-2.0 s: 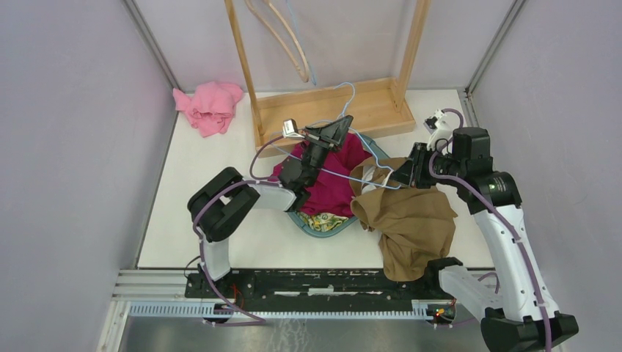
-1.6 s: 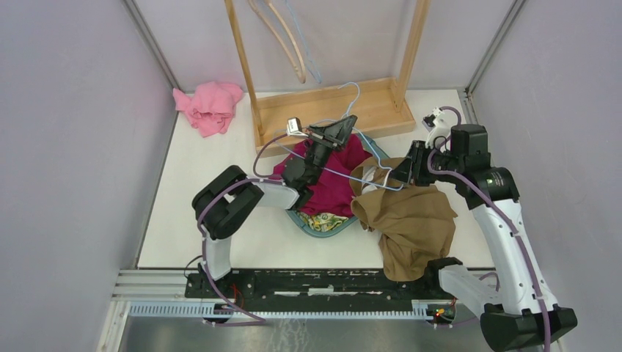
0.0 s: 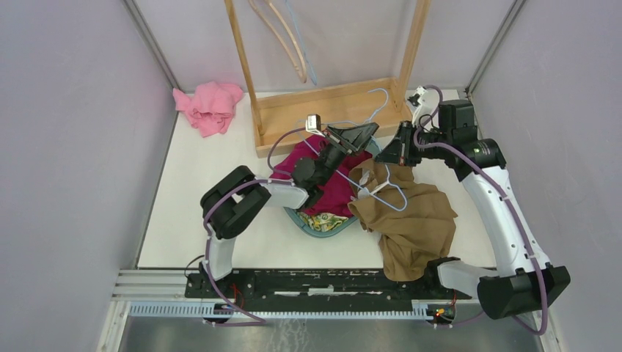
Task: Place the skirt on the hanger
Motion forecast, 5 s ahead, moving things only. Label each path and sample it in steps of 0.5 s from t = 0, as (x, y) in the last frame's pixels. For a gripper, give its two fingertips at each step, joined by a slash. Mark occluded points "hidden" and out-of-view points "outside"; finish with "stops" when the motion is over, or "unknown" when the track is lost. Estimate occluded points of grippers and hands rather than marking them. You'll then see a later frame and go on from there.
light blue wire hanger: (358, 152) (381, 136) (406, 115) (417, 108) (416, 113) (416, 114) (414, 115) (414, 117) (415, 117) (418, 115) (423, 94)
brown skirt with white lining: (405, 216) (406, 216) (409, 213) (412, 212) (412, 213) (412, 213) (412, 213) (412, 213) (412, 213) (412, 211) (388, 187)
robot's left gripper: (379, 125)/(378, 124) (378, 137)/(376, 132) (362, 149)/(365, 148) (353, 208)/(368, 209) (347, 219)/(362, 220) (351, 215)/(366, 215) (357, 208)/(371, 208) (362, 209)/(375, 209) (374, 210)/(374, 210) (378, 183)/(378, 183) (340, 133)/(340, 133)
robot's right gripper: (376, 159)/(376, 159) (392, 147)/(392, 147) (428, 119)/(428, 119) (431, 124)/(431, 124) (430, 129)/(430, 129) (430, 129)/(430, 129) (428, 131)/(428, 131) (427, 132)/(427, 132) (427, 133)/(427, 133) (432, 131)/(432, 131) (440, 111)/(440, 111)

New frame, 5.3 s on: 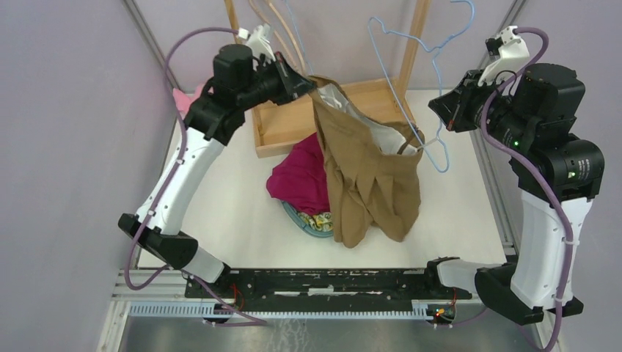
light blue wire hanger: (423, 79) (402, 113) (384, 139) (376, 144) stops
brown skirt with white lining: (367, 163) (359, 181) (354, 192) stops
robot's left gripper: (315, 85)/(315, 85) (304, 131)/(304, 131) (295, 143)/(295, 143) (293, 152)/(297, 151) (287, 154)/(292, 154) (296, 178)/(298, 178) (295, 196)/(305, 195) (297, 186)/(313, 185) (304, 182)/(307, 181) (301, 181)/(309, 180) (303, 181)/(313, 179)
robot's right gripper: (433, 102)/(433, 102) (413, 141)/(413, 141) (401, 157)/(401, 157) (395, 159)/(395, 159) (392, 153)/(392, 153) stops

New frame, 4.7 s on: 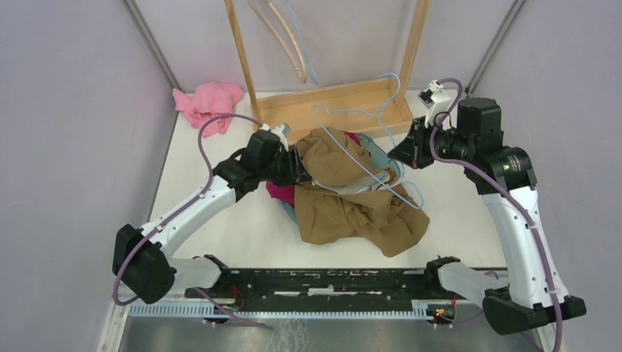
light blue wire hanger: (374, 139) (374, 141) (374, 146) (374, 152) (371, 161) (368, 169) (364, 171) (362, 168) (359, 167) (358, 168) (363, 169)
robot's left gripper: (302, 180)/(311, 179) (304, 179)/(314, 177) (310, 178)/(312, 178) (312, 167)/(312, 167) (306, 156)/(306, 156) (301, 147)/(301, 147) (301, 141)/(301, 141) (290, 125)/(290, 125) (291, 119)/(291, 119) (293, 124)/(293, 122) (292, 132)/(292, 130)
robot's right gripper: (390, 153)/(390, 153) (390, 155)/(390, 155) (390, 161)/(390, 161) (391, 165)/(391, 165) (392, 177)/(392, 177) (386, 187)/(386, 187) (385, 189)/(385, 189) (388, 189)/(388, 189) (384, 188)/(384, 188) (379, 185)/(379, 185) (385, 186)/(385, 186)

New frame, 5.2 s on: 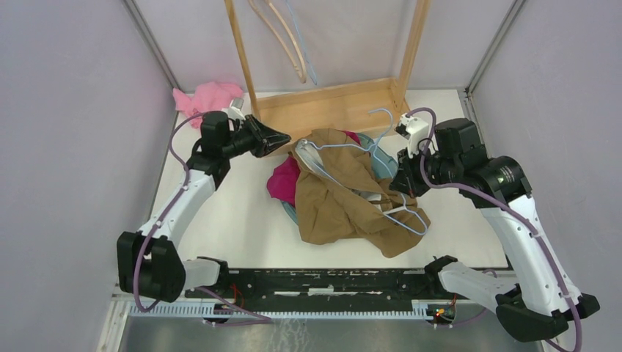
robot's left gripper: (289, 139)/(290, 138) (301, 150)/(302, 149) (318, 128)/(318, 128) (309, 138)/(310, 137) (307, 145)/(312, 144) (309, 146)/(314, 145) (309, 143)/(314, 141) (309, 139)/(314, 137) (312, 137)/(312, 137) (311, 136)/(311, 136) (305, 130)/(305, 130)

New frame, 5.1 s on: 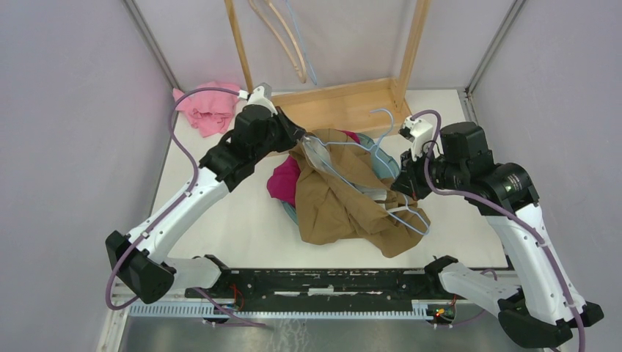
robot's left gripper: (304, 131)/(304, 131) (302, 129)/(302, 129) (298, 127)/(298, 127) (302, 131)/(303, 131) (323, 154)/(327, 153) (305, 160)/(317, 160) (297, 163)/(311, 162) (299, 162)/(311, 161) (298, 163)/(308, 162) (301, 162)/(307, 161) (301, 160)/(301, 160)

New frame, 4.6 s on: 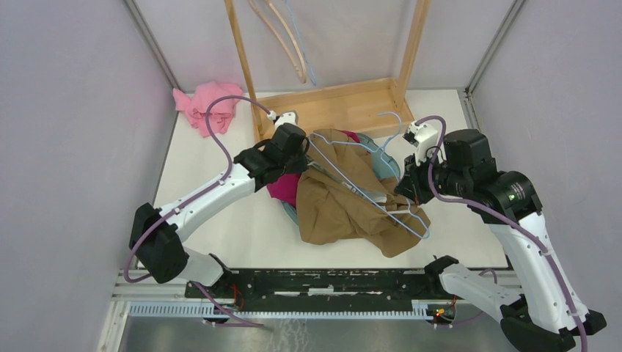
robot's left gripper: (302, 161)/(305, 161) (299, 157)/(299, 157) (300, 150)/(300, 150) (303, 144)/(303, 144) (305, 145)/(305, 145) (306, 142)/(306, 142) (305, 139)/(305, 139) (306, 136)/(306, 136) stops

